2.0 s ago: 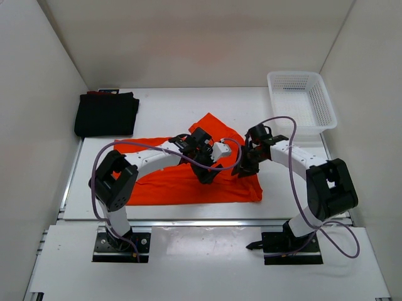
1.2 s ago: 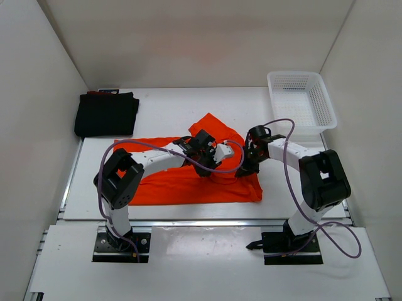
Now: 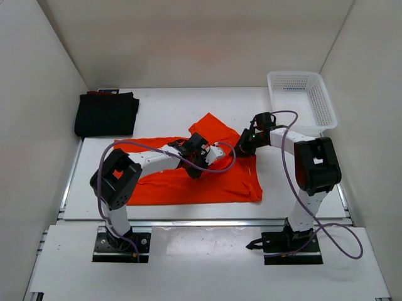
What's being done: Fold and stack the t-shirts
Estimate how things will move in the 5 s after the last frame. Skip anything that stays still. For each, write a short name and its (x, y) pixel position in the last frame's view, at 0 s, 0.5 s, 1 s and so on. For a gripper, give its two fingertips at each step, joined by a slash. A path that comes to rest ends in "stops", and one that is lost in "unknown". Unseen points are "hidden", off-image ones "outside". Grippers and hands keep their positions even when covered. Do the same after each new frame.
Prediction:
orange t-shirt: (190, 168) (190, 168) (190, 168) (190, 168) (190, 168) (190, 168) (190, 168) (194, 170) (200, 173) stops
robot's left gripper: (200, 177)/(200, 177) (207, 165)/(211, 172) (216, 170)/(219, 175) (207, 167)/(212, 173) (181, 141)/(196, 152) (111, 181)/(131, 189) (95, 205)/(113, 215) (108, 210)/(108, 210) (110, 205)/(113, 207) (113, 155)/(123, 160) (129, 146)/(138, 148)
robot's right gripper: (230, 154)/(232, 156) (231, 146)/(235, 150) (238, 164)/(239, 165) (246, 190)/(247, 191) (254, 177)/(261, 179) (253, 197)/(264, 200) (255, 196)/(257, 197) (258, 202)/(260, 203) (267, 207)/(272, 210) (237, 138)/(248, 137) (223, 123)/(233, 122)

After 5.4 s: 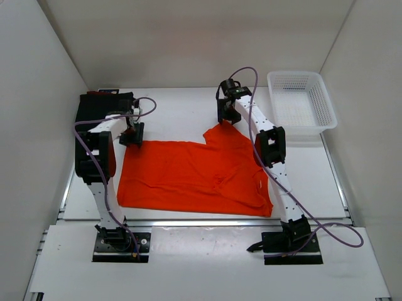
orange t-shirt: (200, 174) (200, 174) (200, 174) (200, 175) (198, 178) (196, 183) (197, 186) stops
robot's left gripper: (130, 146)/(140, 147) (124, 142)/(134, 142) (124, 140)/(134, 139) (134, 142)/(134, 142) (134, 147)/(134, 147) (131, 159)/(131, 159) (128, 162)/(128, 162) (126, 168)/(126, 168) (120, 170)/(127, 180) (117, 166)/(122, 171) (115, 173)/(123, 181)
robot's right gripper: (221, 124)/(232, 124) (221, 124)/(224, 124) (221, 125)/(223, 125) (223, 126)/(224, 126) (236, 131)/(238, 131) (247, 173)/(249, 173) (250, 176)/(252, 177) (248, 189)/(250, 189) (250, 194)/(255, 195) (232, 172)/(238, 172) (220, 166)/(227, 166)

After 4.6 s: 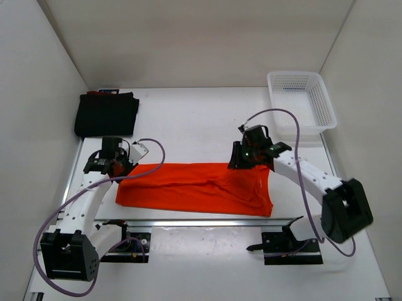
robot's left gripper: (116, 169)/(121, 175) (116, 173)/(125, 182) (119, 176)/(126, 187) (123, 178)/(128, 187) (124, 185)/(128, 194) (123, 188)/(123, 188) (122, 178)/(122, 178) (122, 141)/(122, 141) (119, 167)/(119, 167) (120, 180)/(120, 180) (120, 181)/(120, 181)
robot's right gripper: (229, 167)/(233, 167) (219, 168)/(226, 168) (244, 183)/(251, 184) (247, 194)/(256, 197) (245, 194)/(254, 197) (244, 194)/(253, 197) (249, 188)/(251, 189) (248, 134)/(250, 134) (254, 171)/(255, 171) (252, 181)/(254, 181) (251, 190)/(253, 190)

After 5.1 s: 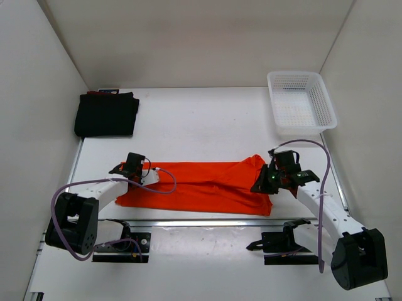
robot's left gripper: (120, 181)/(120, 181) (120, 182)/(120, 182) (120, 182)/(120, 182) (119, 182)/(119, 182) (118, 166)/(124, 183) (114, 166)/(123, 182) (113, 168)/(123, 184) (114, 166)/(123, 183) (113, 164)/(122, 181) (107, 156)/(119, 169) (104, 159)/(116, 171)
robot's right gripper: (251, 190)/(253, 190) (249, 194)/(250, 195) (248, 198)/(249, 198) (249, 200)/(252, 201) (242, 187)/(249, 189) (216, 172)/(229, 172) (218, 185)/(222, 185) (214, 198)/(217, 197) (219, 177)/(223, 176) (255, 158)/(262, 162) (261, 162)/(262, 163)

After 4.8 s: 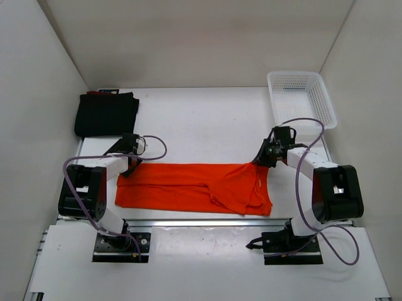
orange t-shirt: (197, 187) (202, 187) (202, 187) (199, 180) (194, 167) (187, 160) (187, 160) (190, 155) (193, 150) stops
robot's left gripper: (106, 158)/(119, 171) (103, 160)/(115, 171) (117, 141)/(131, 151) (130, 155)/(133, 158) (118, 174)/(119, 174) (114, 179)/(116, 180) (114, 180)/(118, 183) (112, 177)/(125, 184) (125, 176)/(141, 184) (113, 155)/(134, 160) (104, 169)/(126, 172)
robot's right gripper: (254, 162)/(256, 163) (261, 165)/(266, 169) (265, 164)/(277, 170) (264, 164)/(266, 165) (230, 116)/(234, 116) (244, 103)/(252, 104) (242, 127)/(248, 129) (239, 121)/(241, 121) (224, 89)/(242, 90) (215, 94)/(243, 86) (207, 186)/(212, 185)

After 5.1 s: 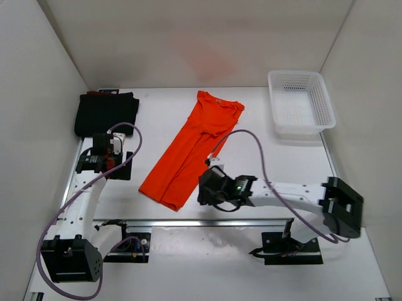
orange t-shirt: (193, 150) (193, 150) (196, 152) (201, 154) (206, 154) (207, 154) (207, 154) (207, 154) (207, 154) (206, 158) (207, 144)
robot's left gripper: (104, 173)/(126, 175) (108, 172)/(130, 175) (111, 171)/(132, 175) (116, 169)/(136, 175) (158, 181)/(171, 192) (163, 202)/(176, 208) (169, 205)/(182, 208) (178, 209)/(180, 209) (178, 208)/(178, 208) (178, 213)/(178, 213) (184, 172)/(184, 172)
robot's right gripper: (199, 198)/(207, 197) (178, 199)/(189, 202) (173, 202)/(184, 204) (188, 210)/(190, 211) (220, 208)/(227, 210) (219, 204)/(226, 207) (220, 208)/(226, 211) (220, 209)/(226, 211) (216, 209)/(218, 210) (216, 211)/(218, 211) (221, 173)/(223, 174)

